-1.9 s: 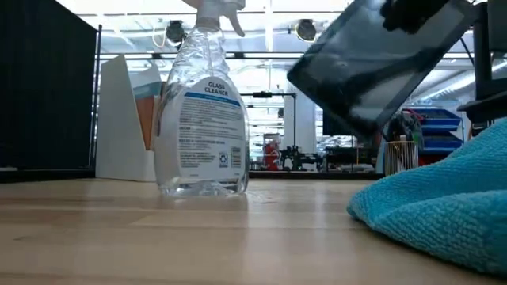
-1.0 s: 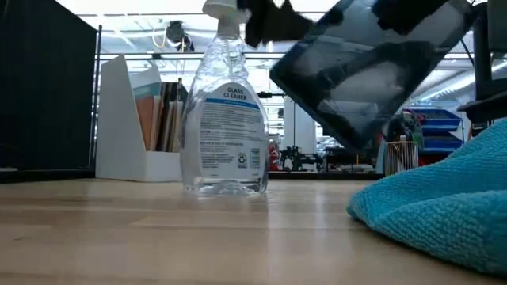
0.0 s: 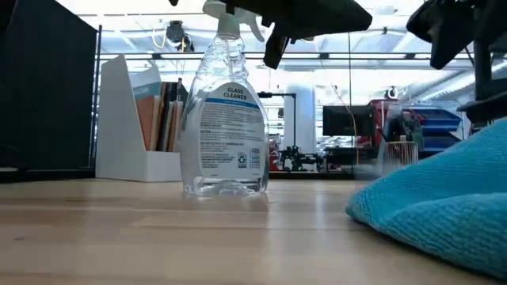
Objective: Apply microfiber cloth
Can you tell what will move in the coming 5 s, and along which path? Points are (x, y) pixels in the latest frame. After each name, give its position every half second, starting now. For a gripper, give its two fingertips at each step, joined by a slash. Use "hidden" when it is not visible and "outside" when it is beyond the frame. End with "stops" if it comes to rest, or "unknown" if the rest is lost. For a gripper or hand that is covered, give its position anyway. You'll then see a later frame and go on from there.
teal tablet: (437, 198) (437, 199) (437, 199) (450, 206) (450, 206) (450, 206) (450, 206) (450, 206) (451, 206) (454, 206) (480, 204)
blue microfiber cloth: (452, 202) (453, 206) (456, 218) (452, 103) (440, 70) (429, 112) (418, 154) (414, 173) (413, 185) (415, 192) (455, 178)
left gripper: (372, 19)/(366, 28) (372, 19)/(366, 28) (372, 17)/(366, 28) (372, 15)/(368, 25) (392, 17)/(387, 27) (444, 69)/(431, 72) (497, 120)/(476, 118) (505, 168)/(484, 162) (505, 206)/(483, 198) (504, 204)/(485, 198) (504, 210)/(487, 202)
right gripper: (435, 68)/(408, 28) (464, 105)/(440, 75) (505, 178)/(499, 170) (491, 51)/(479, 44) (459, 28)/(452, 24) (452, 78)/(444, 74) (445, 128)/(437, 125) (446, 156)/(438, 152) (448, 176)/(440, 172) (448, 184)/(440, 180) outside

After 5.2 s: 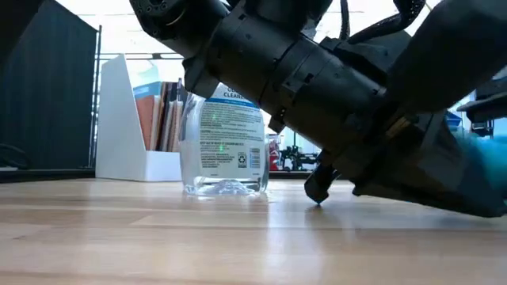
teal tablet: (495, 203) (499, 200) (499, 201) (501, 204) (487, 212) (491, 208) (484, 205) (478, 204) (475, 205) stops
blue microfiber cloth: (479, 168) (459, 160) (455, 180) (448, 187) (455, 174) (457, 181) (452, 158) (432, 149) (417, 188) (409, 186) (402, 185)
left gripper: (502, 214)/(488, 204) (505, 142)/(503, 139) (505, 182)/(505, 174) (505, 212)/(505, 202) (505, 131)/(505, 127) (505, 205)/(494, 197) (505, 133)/(500, 126) (505, 116)/(505, 111) (505, 216)/(505, 205) (505, 219)/(505, 206) (505, 221)/(505, 207)
right gripper: outside (503, 139)/(495, 135) (487, 173)/(479, 169) (483, 178)/(475, 174) (505, 142)/(503, 139) outside outside (471, 112)/(463, 108) (451, 178)/(443, 174) (448, 178)/(440, 174) (444, 178)/(436, 174)

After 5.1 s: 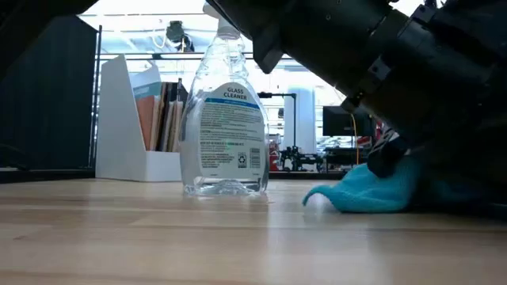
teal tablet: (472, 207) (471, 207) (471, 207) (471, 206) (459, 207) (459, 207) (459, 207) (462, 207) (464, 208) (464, 207) hidden
blue microfiber cloth: (400, 184) (390, 179) (380, 174) (414, 181) (458, 168) (460, 172) (461, 174) (461, 174) (461, 174) (461, 175) (461, 179)
left gripper: (505, 222)/(505, 207) (505, 222)/(505, 207) (505, 222)/(505, 207) (505, 207)/(505, 198) (505, 142)/(505, 135) (462, 139)/(450, 133) (441, 188)/(425, 180) (484, 226)/(465, 216) (505, 232)/(494, 217) (505, 216)/(503, 202) (505, 153)/(485, 142)
right gripper: (444, 178)/(436, 174) (440, 176)/(432, 172) (436, 174)/(428, 170) (463, 178)/(455, 174) (505, 154)/(499, 150) outside outside outside outside outside outside

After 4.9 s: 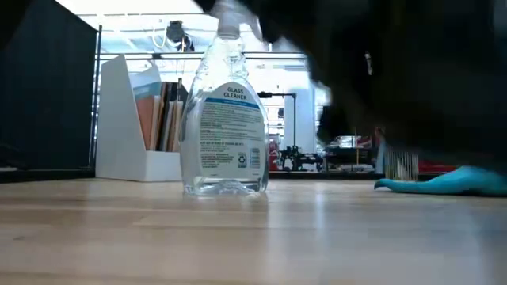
teal tablet: hidden hidden (440, 140) (431, 142) (425, 150) (438, 143) (435, 143) (433, 143) (432, 164) (431, 184) (431, 204)
left gripper: (505, 166)/(487, 154) (495, 101)/(477, 93) (483, 36)/(467, 32) (461, 93)/(444, 89) (418, 135)/(402, 123) (411, 117)/(397, 110) (409, 120)/(397, 113) (407, 123)/(396, 116) (389, 118)/(390, 111) (371, 114)/(384, 107) (353, 109)/(379, 103)
right gripper: outside outside (463, 154)/(452, 139) (478, 166)/(448, 150) (475, 168)/(437, 141) (475, 157)/(452, 142) outside outside outside outside (458, 156)/(430, 150)

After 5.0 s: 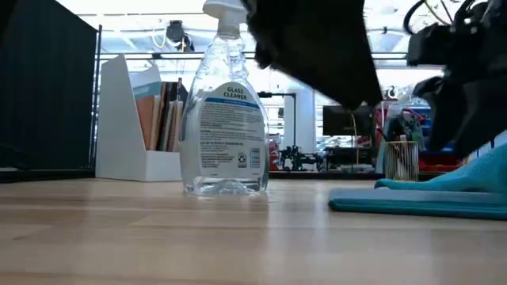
teal tablet: (431, 204) (431, 204) (431, 204) (428, 204) (421, 203) (415, 203) (421, 201) (424, 200) (424, 192) (426, 170) (386, 113)
left gripper: (353, 109)/(379, 103) (395, 158)/(407, 148) (437, 207)/(436, 193) (456, 215)/(448, 198) (443, 215)/(436, 199) (440, 215)/(433, 199) (443, 210)/(436, 196) (445, 207)/(437, 194) (447, 203)/(439, 190) (451, 189)/(442, 176) outside
right gripper: (458, 156)/(430, 150) (459, 173)/(434, 164) (459, 190)/(437, 178) (459, 192)/(437, 180) (455, 193)/(435, 182) (452, 193)/(433, 182) (449, 194)/(434, 185) (446, 194)/(434, 188) (439, 186)/(433, 188) (435, 167)/(432, 171) (387, 121)/(389, 120)

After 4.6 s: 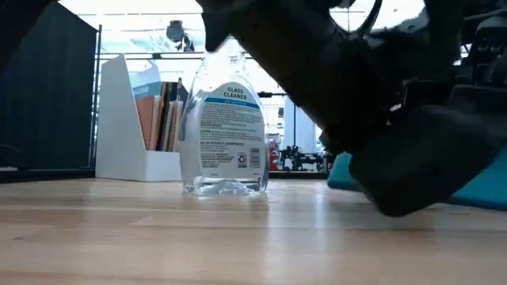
glass cleaner spray bottle: (225, 105) (225, 105) (225, 105) (232, 105) (245, 105) (256, 105) (267, 105) stops
teal tablet: (426, 165) (376, 100) (348, 85) (342, 91) (340, 87) (340, 82) (345, 78) stops
left gripper: (452, 186)/(442, 173) outside outside outside outside (224, 82)/(231, 66) (229, 78)/(237, 61) (234, 62)/(247, 37) (237, 49)/(248, 28) (240, 35)/(246, 23) (242, 25)/(244, 20)
right gripper: (434, 162)/(432, 167) (375, 111)/(379, 108) (342, 104)/(349, 97) (335, 110)/(342, 103) (333, 105)/(339, 98) (332, 101)/(339, 94) (337, 97)/(344, 91) stops

